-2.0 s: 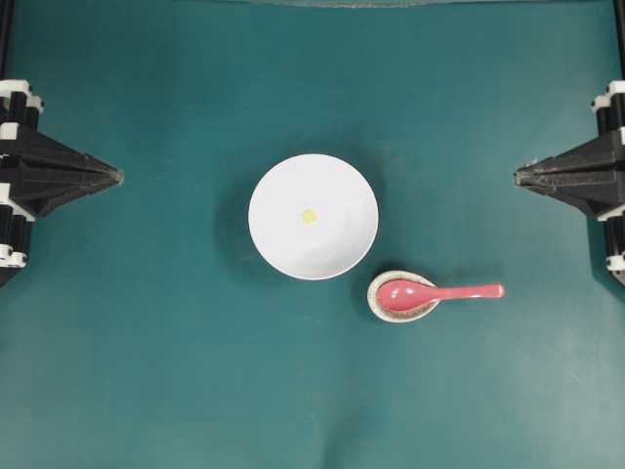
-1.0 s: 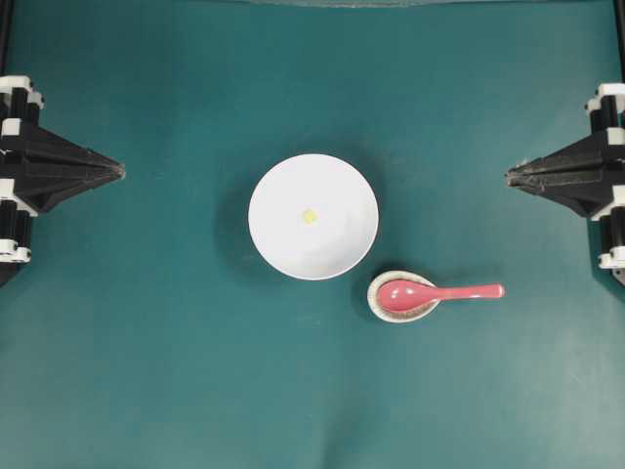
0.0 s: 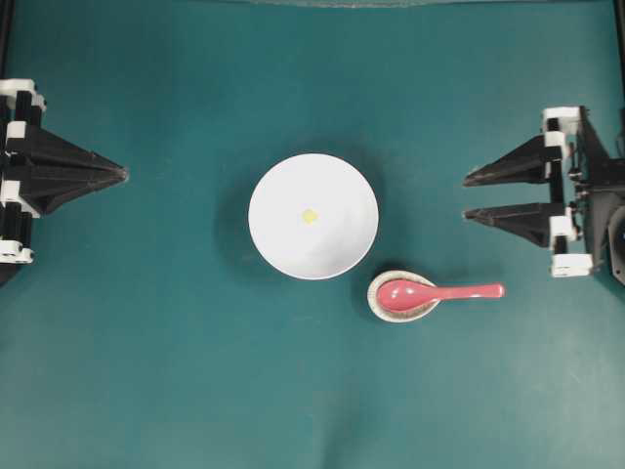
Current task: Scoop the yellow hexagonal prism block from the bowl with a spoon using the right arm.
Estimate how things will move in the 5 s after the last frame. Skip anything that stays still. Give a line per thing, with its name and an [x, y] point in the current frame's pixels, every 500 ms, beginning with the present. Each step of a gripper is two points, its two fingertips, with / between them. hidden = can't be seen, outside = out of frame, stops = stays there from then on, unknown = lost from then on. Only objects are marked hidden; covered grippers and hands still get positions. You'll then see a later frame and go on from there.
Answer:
robot's right gripper: [476, 226]/[474, 165] [455, 256]/[452, 200] [461, 281]/[457, 229] [461, 305]/[456, 254] [462, 314]/[456, 263] [461, 318]/[455, 268] [462, 318]/[455, 268] [463, 318]/[456, 268] [463, 315]/[457, 270] [462, 310]/[457, 270] [456, 308]/[452, 275]

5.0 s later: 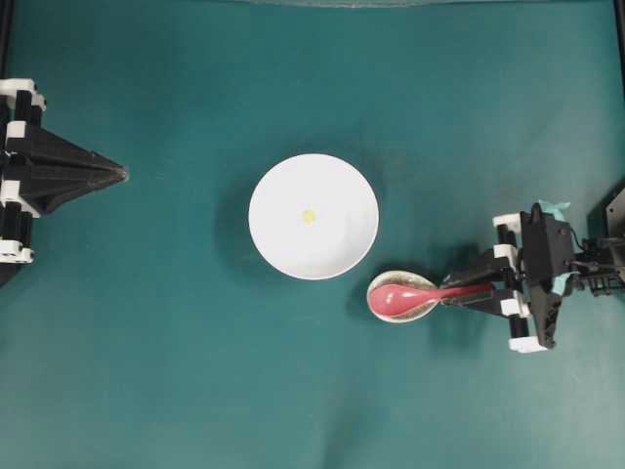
red spoon: [426, 296] [400, 300] [393, 275] [389, 246] [386, 197] [373, 208] [369, 212] [364, 217] [356, 216] [331, 209] [312, 205]
yellow hexagonal block: [310, 216] [310, 216] [310, 216] [310, 216] [310, 216] [310, 216] [310, 216] [310, 216] [305, 216] [289, 218] [308, 227]
robot's right gripper: [455, 308]/[451, 275] [428, 315]/[426, 282] [428, 289]/[426, 254] [421, 264]/[420, 229] [414, 210]/[421, 181] [394, 214]/[403, 184] [379, 213]/[390, 183] [382, 225]/[393, 196] [375, 227]/[386, 199] [344, 221]/[355, 193] [325, 215]/[337, 187]

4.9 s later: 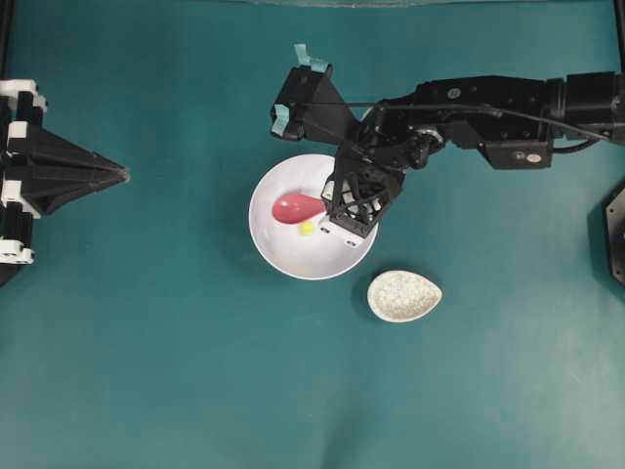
red spoon: [314, 206] [328, 216] [357, 237] [392, 281] [430, 287] [431, 289] [431, 292] stops
robot's right gripper: [327, 216]/[339, 188] [326, 205]/[338, 176] [362, 228]/[372, 197] [411, 292]/[417, 259] [452, 300]/[459, 269] [452, 299]/[458, 270] [452, 299]/[458, 270] [452, 302]/[460, 263] [448, 300]/[453, 247] [442, 301]/[440, 244] [458, 308]/[450, 252]

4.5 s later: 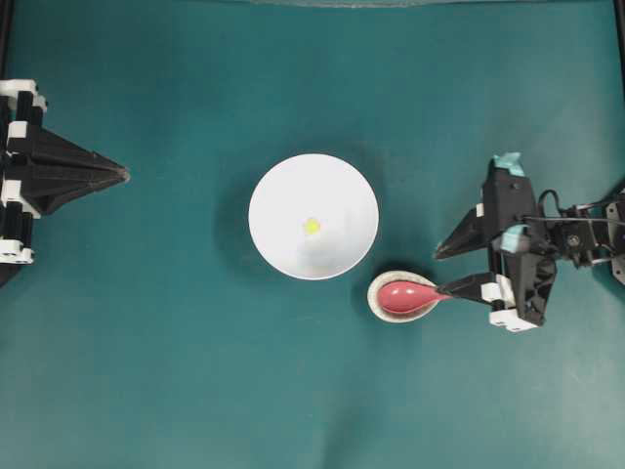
red spoon: [434, 294] [434, 294] [434, 294] [434, 294] [434, 294] [434, 294] [434, 294] [433, 294] [429, 295] [414, 297] [397, 257]
robot's right gripper: [443, 301]/[440, 245] [458, 308]/[450, 252] [454, 303]/[446, 248] [462, 307]/[453, 252] [460, 313]/[452, 258] [459, 317]/[450, 262] [458, 316]/[449, 265] [458, 313]/[450, 269] [454, 307]/[449, 274] [441, 318]/[434, 282] [416, 278]/[415, 242]

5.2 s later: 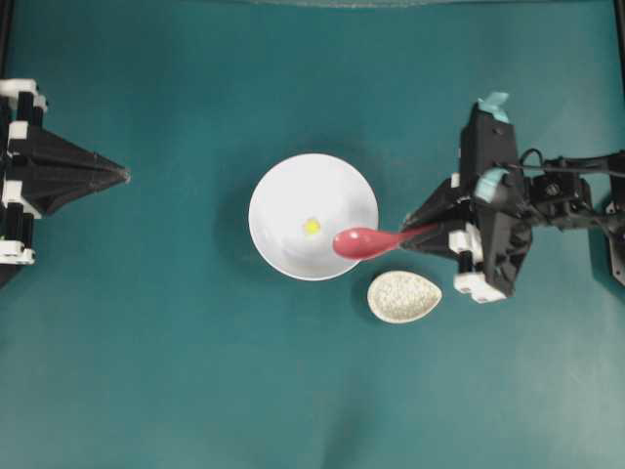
red spoon: [389, 239] [382, 234] [374, 228] [367, 222] [346, 222] [328, 220] [316, 216] [312, 214] [315, 210] [325, 196] [339, 182]
yellow hexagonal block: [311, 226] [311, 226] [311, 226] [311, 226] [296, 223] [280, 219] [271, 215] [268, 214] [270, 209] [281, 194] [298, 180]
robot's right gripper: [407, 256]/[409, 220] [392, 228]/[398, 194] [375, 230]/[382, 197] [373, 236]/[380, 204] [352, 234]/[359, 203] [332, 231]/[339, 199] [318, 225]/[324, 193] [312, 224]/[319, 191] [316, 221]/[323, 188] [335, 210]/[341, 176] [369, 194]/[374, 157]

